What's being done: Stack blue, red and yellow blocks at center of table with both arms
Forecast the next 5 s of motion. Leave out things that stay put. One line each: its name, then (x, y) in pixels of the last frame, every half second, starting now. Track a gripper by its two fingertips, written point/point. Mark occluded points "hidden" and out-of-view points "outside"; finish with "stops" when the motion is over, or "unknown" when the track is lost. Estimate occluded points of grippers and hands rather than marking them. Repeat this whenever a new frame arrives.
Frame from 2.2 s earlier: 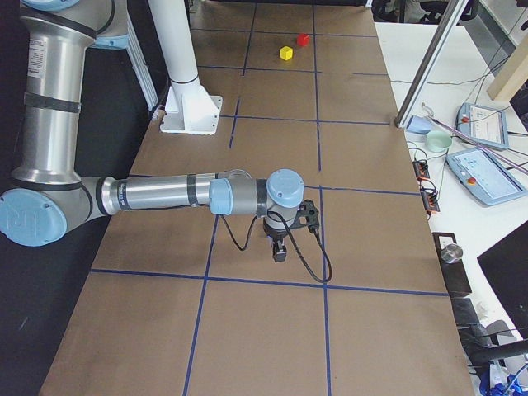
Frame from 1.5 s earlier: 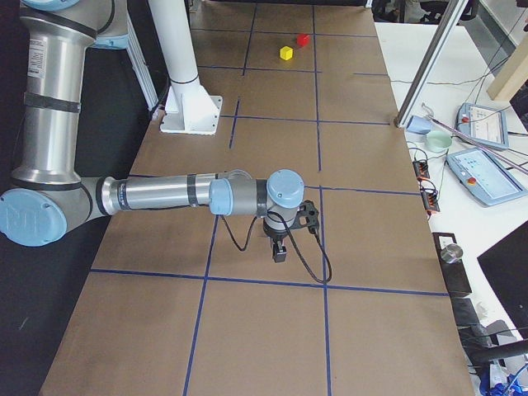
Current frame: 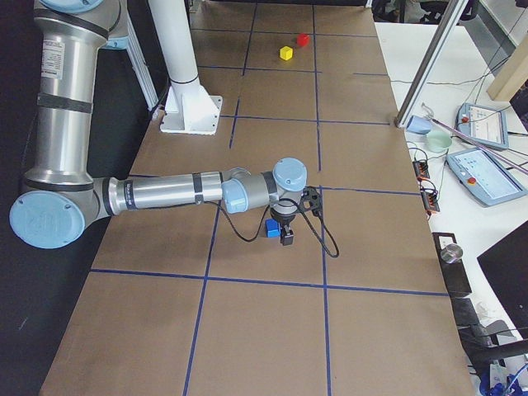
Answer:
blue block: (272, 229) (272, 229) (272, 229) (274, 224) (280, 209) (285, 184) (285, 135) (289, 119) (290, 113) (289, 115) (287, 117)
robot's right gripper: (276, 218)/(283, 243) (278, 213)/(286, 234) (274, 212)/(282, 232) (270, 218)/(277, 237) (274, 216)/(279, 227) (284, 171)/(288, 182) (286, 124)/(286, 134) (291, 104)/(290, 112) (292, 105)/(291, 113) (288, 109)/(288, 117) (288, 110)/(287, 118)

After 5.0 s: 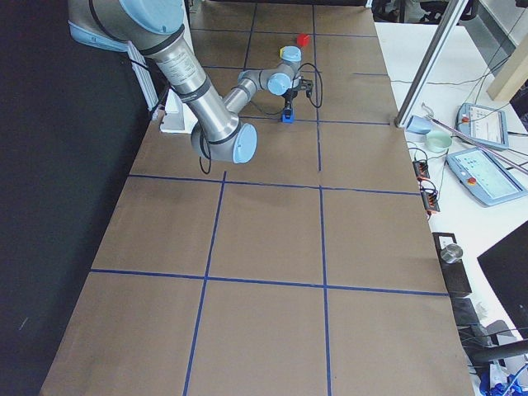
robot's left gripper: outside outside/(289, 4) (295, 19)/(288, 24) (296, 35)/(287, 41) (299, 36)/(290, 42) (306, 28)/(299, 35) (307, 30)/(300, 37) (305, 32)/(299, 39) (305, 35)/(300, 41) (306, 39)/(303, 43) (314, 40)/(313, 43)
robot's right gripper: (288, 111)/(287, 118) (290, 102)/(290, 115) (293, 103)/(292, 119) (290, 120)/(291, 137) (289, 125)/(290, 142) (289, 126)/(290, 143) (289, 126)/(290, 143) (289, 125)/(290, 143) (289, 125)/(290, 143) (288, 126)/(289, 144) (288, 138)/(288, 156)

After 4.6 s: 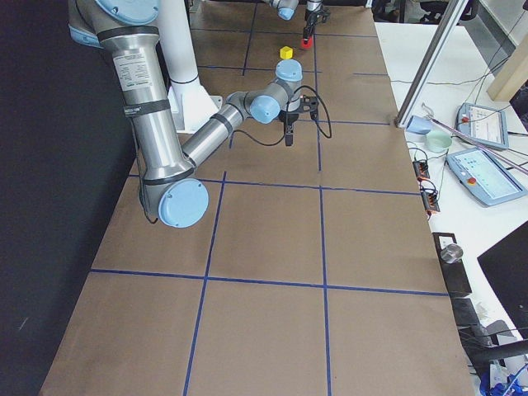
robot's left gripper: (308, 40)/(305, 44) (314, 42)/(314, 44) (301, 66)/(303, 69) (289, 85)/(290, 90) (287, 96)/(287, 102) (290, 99)/(290, 107) (289, 101)/(288, 108) (289, 102)/(288, 110) (290, 104)/(288, 111) (289, 104)/(287, 112) (293, 94)/(291, 106)
robot's right gripper: (287, 127)/(288, 145) (288, 141)/(288, 160) (291, 152)/(292, 171) (292, 161)/(295, 180) stops

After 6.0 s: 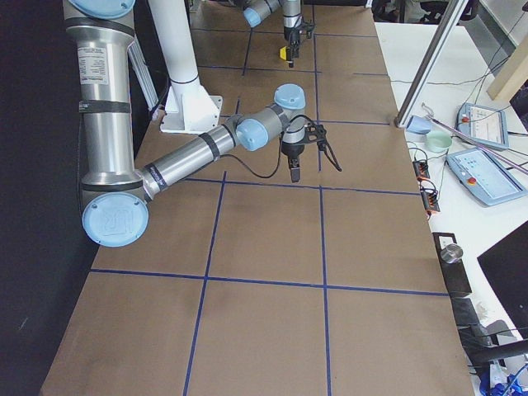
yellow block: (286, 53) (286, 53) (286, 53) (286, 53) (286, 53) (286, 53) (288, 53) (290, 53) (291, 71) (291, 85) (290, 89)
robot's left gripper: (296, 54)/(290, 63) (298, 38)/(290, 46) (301, 36)/(292, 44) (298, 43)/(291, 49) (294, 46)/(286, 51) (291, 50)/(283, 55) (292, 51)/(287, 55) (295, 52)/(291, 55) (297, 68)/(294, 72) (297, 86)/(296, 91) (290, 94)/(289, 101)

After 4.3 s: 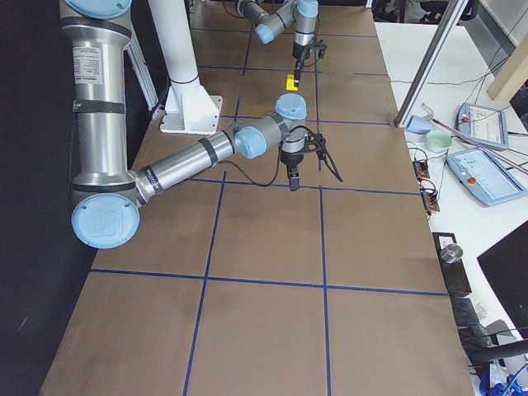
yellow block: (292, 82) (291, 87) (290, 92) (288, 95) stops
robot's left gripper: (296, 79)/(295, 84) (293, 92)/(291, 99) (290, 95)/(289, 101) (293, 94)/(292, 101) (293, 96)/(292, 103) (293, 93)/(291, 104) (296, 86)/(294, 96) (299, 61)/(296, 69) (300, 31)/(294, 39) (303, 4)/(297, 11) outside
robot's right gripper: (290, 169)/(293, 189) (290, 169)/(293, 189) (290, 168)/(293, 188) (290, 168)/(293, 189) (290, 169)/(293, 189) (290, 169)/(293, 189) (290, 169)/(293, 189) (291, 169)/(294, 190) (299, 187)/(304, 211) (297, 226)/(305, 253) (293, 236)/(301, 264)

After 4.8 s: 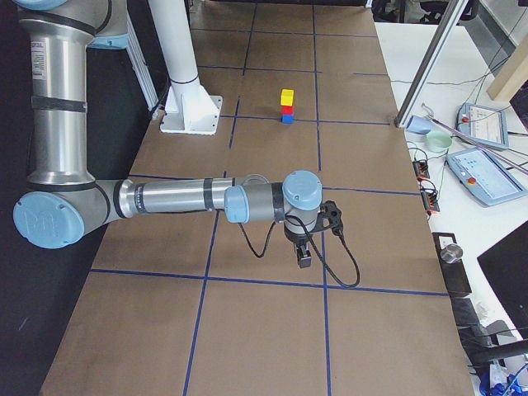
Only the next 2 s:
robot's left gripper: outside/(296, 1) outside outside stops

